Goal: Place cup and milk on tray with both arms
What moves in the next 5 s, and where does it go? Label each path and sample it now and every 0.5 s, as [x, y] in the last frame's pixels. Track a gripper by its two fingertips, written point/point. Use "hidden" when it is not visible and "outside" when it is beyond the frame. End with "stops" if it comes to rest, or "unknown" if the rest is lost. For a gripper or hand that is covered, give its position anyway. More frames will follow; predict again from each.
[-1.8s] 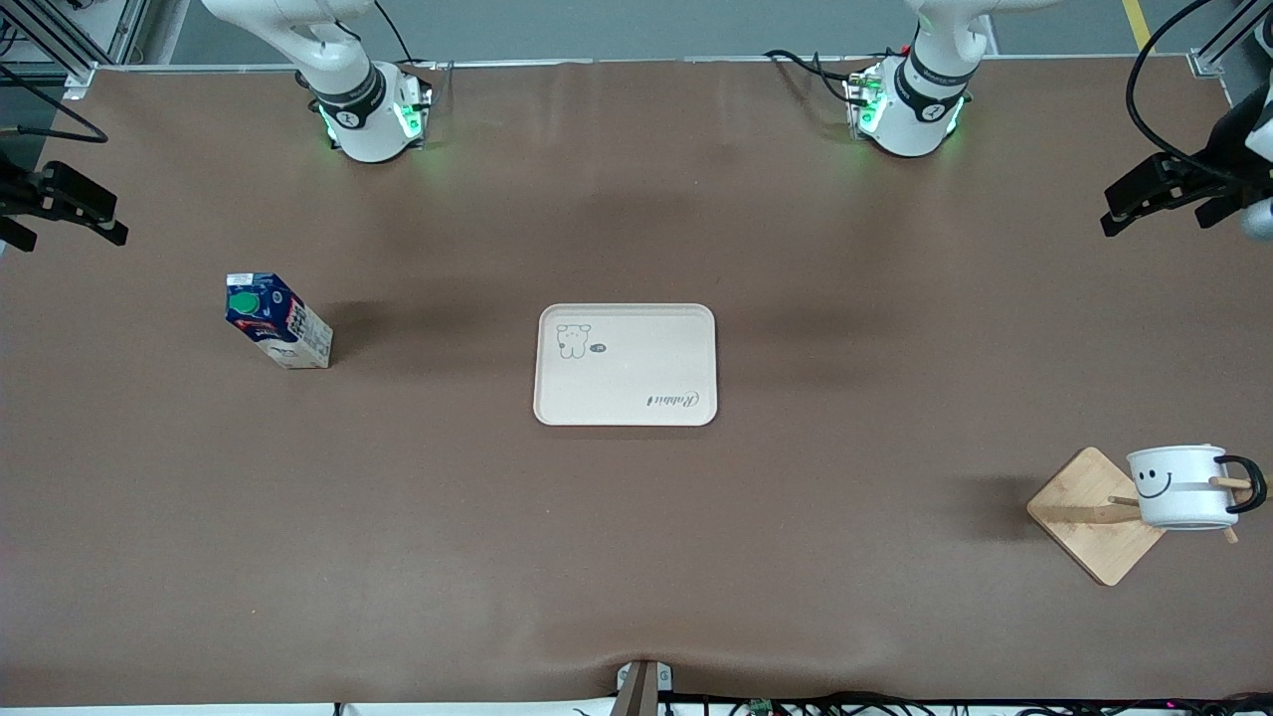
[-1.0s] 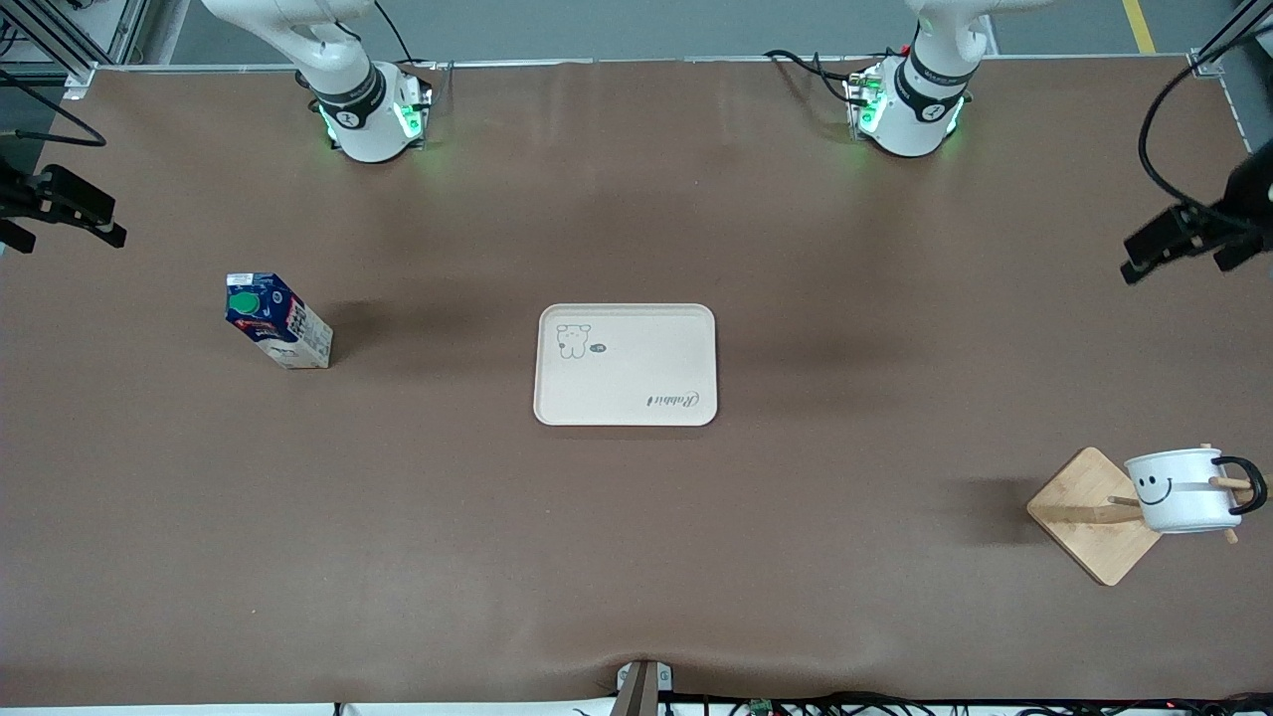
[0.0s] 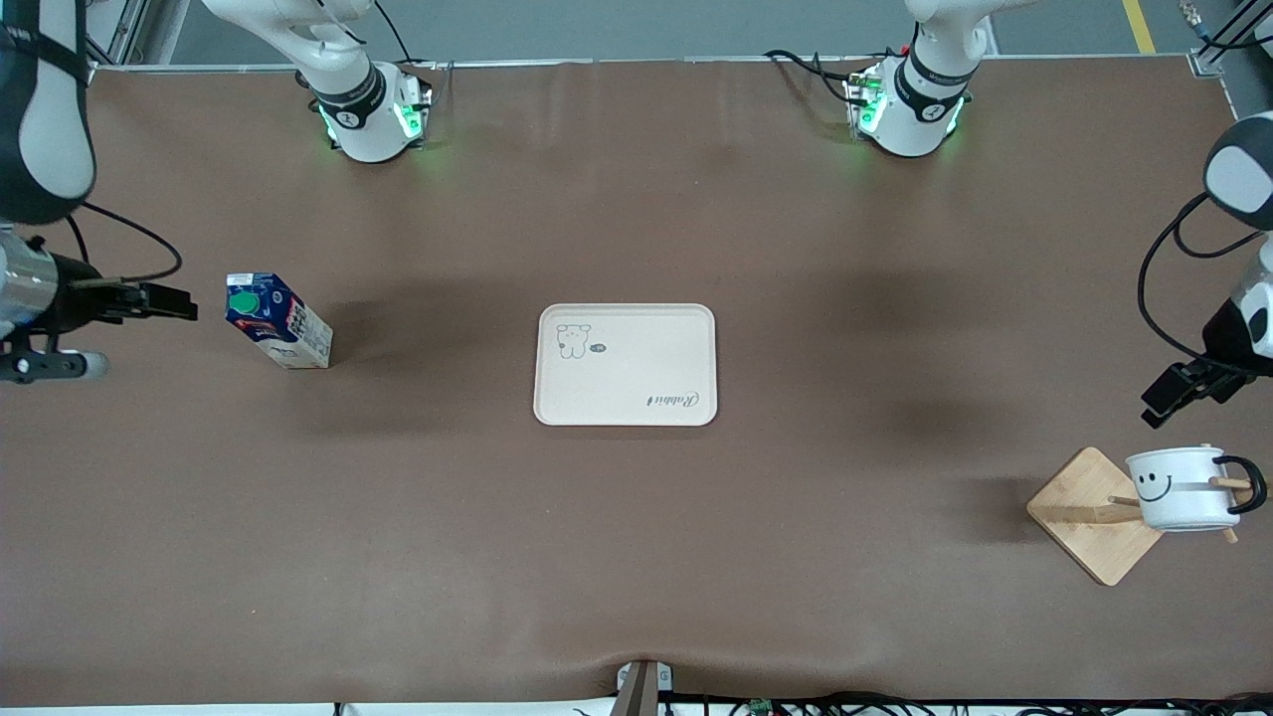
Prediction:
blue and white milk carton: [279, 322] [279, 322] [279, 322] [279, 322] [279, 322] [276, 322] [271, 321] [266, 320] [231, 324] [215, 337] [266, 340]
white smiley mug: [1187, 487] [1187, 487] [1190, 490] [1196, 496] [1193, 501] [1153, 488] [1090, 460] [1027, 433] [879, 391] [735, 346] [693, 331]
robot's left gripper: [1153, 425]/[1212, 401] [1137, 461]/[1189, 437] [1136, 479]/[1175, 461] [1145, 480]/[1155, 476] [1140, 483]/[1145, 481] [1124, 478]/[1130, 476] [1099, 450]/[1105, 449] [1008, 413]/[1014, 412] [845, 366]/[850, 365] [700, 318]/[705, 316] [632, 311]/[637, 308]
robot's right gripper: [125, 317]/[194, 314] [152, 324]/[215, 322] [191, 323]/[249, 321] [211, 319]/[267, 310] [209, 318]/[266, 308] [219, 312]/[274, 302] [225, 311]/[279, 301] [234, 308]/[272, 301] [179, 304]/[221, 297] [151, 320]/[196, 313] [213, 327]/[259, 322]

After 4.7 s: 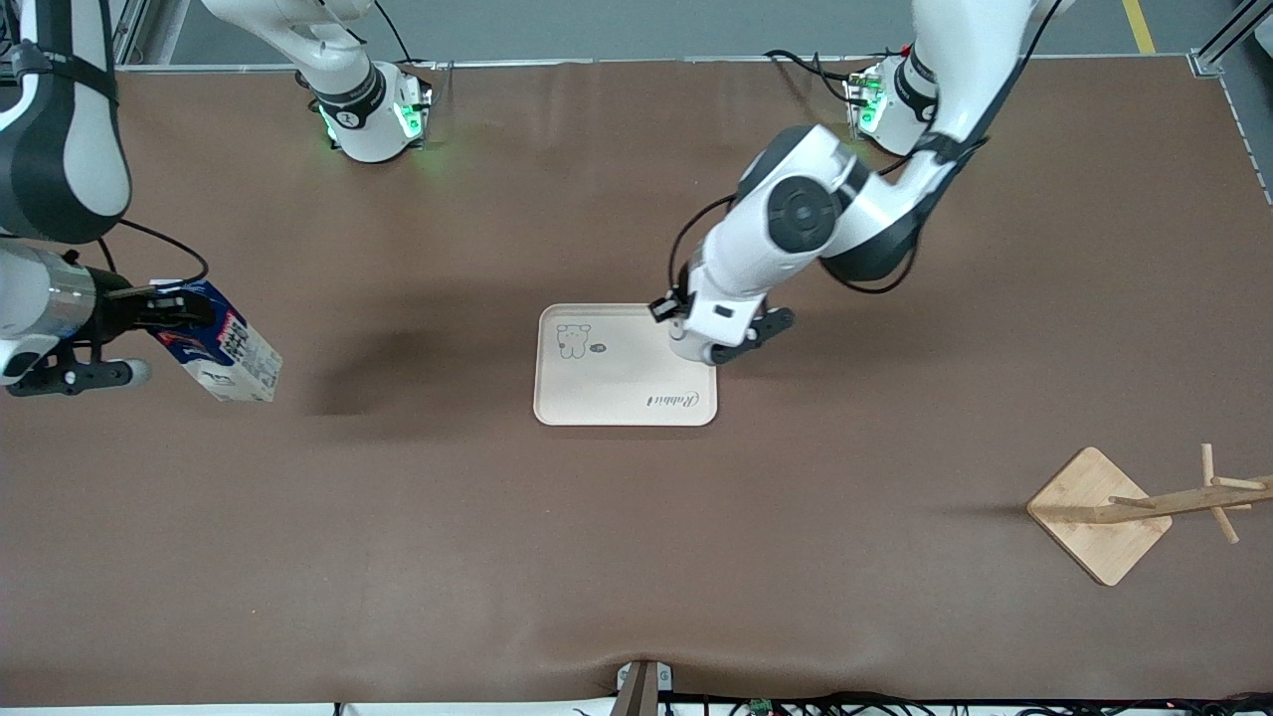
blue and white milk carton: [215, 342] [291, 340] [368, 337] [438, 332] [503, 324] [533, 321] [562, 316] [568, 316] stops
robot's left gripper: [666, 310]/[671, 308] [637, 305]/[641, 303] [641, 279]/[645, 278] [661, 319]/[666, 318] [655, 316]/[661, 315] [638, 320]/[673, 316] [655, 322]/[714, 313] [798, 359]/[863, 340] [979, 332]/[1057, 319] [1104, 277]/[1193, 269] [1107, 227]/[1201, 218]
robot's right gripper: [167, 323]/[212, 317] [241, 324]/[286, 321] [333, 319]/[375, 320] [398, 316]/[440, 320] [476, 306]/[515, 313] [509, 305]/[547, 311] [541, 300]/[578, 305] [545, 302]/[583, 303] [538, 305]/[593, 306] [537, 309]/[593, 309] [503, 307]/[564, 308]

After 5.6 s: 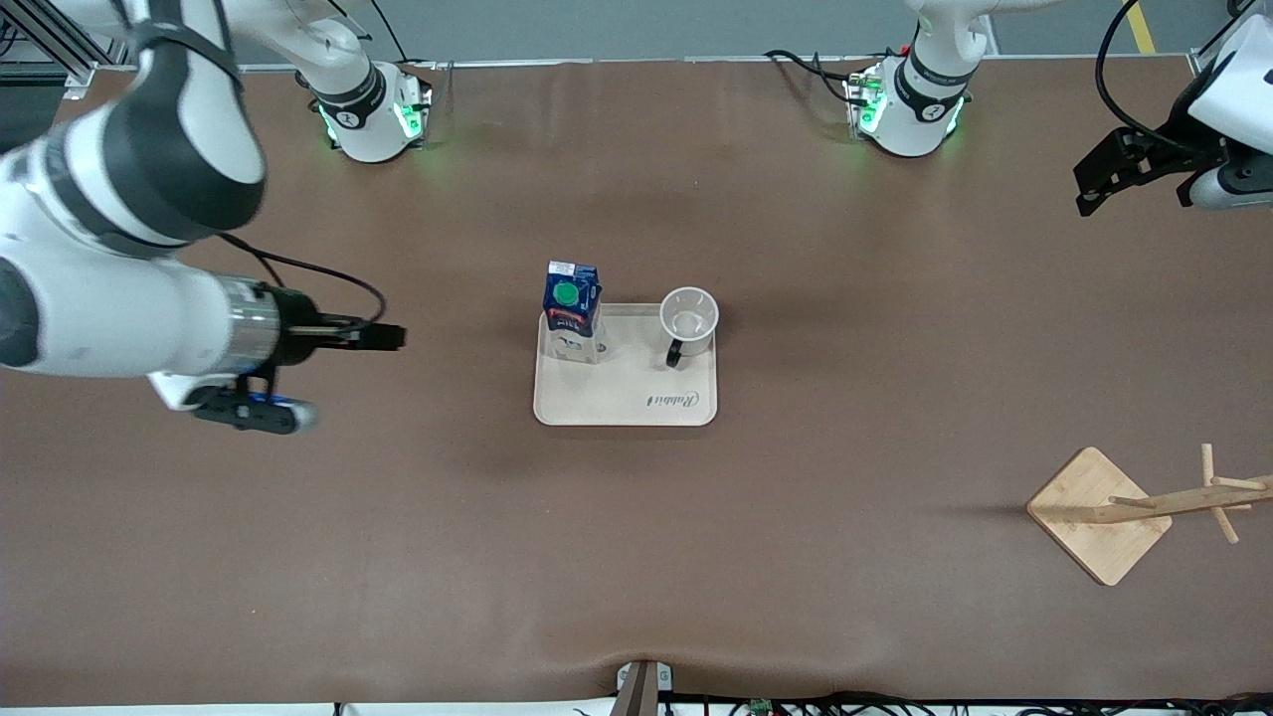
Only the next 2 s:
robot's right gripper: [340, 328]/[404, 336] [170, 317]/[246, 324] [45, 283]/[122, 287] [70, 236]/[151, 235] [48, 242]/[134, 235]

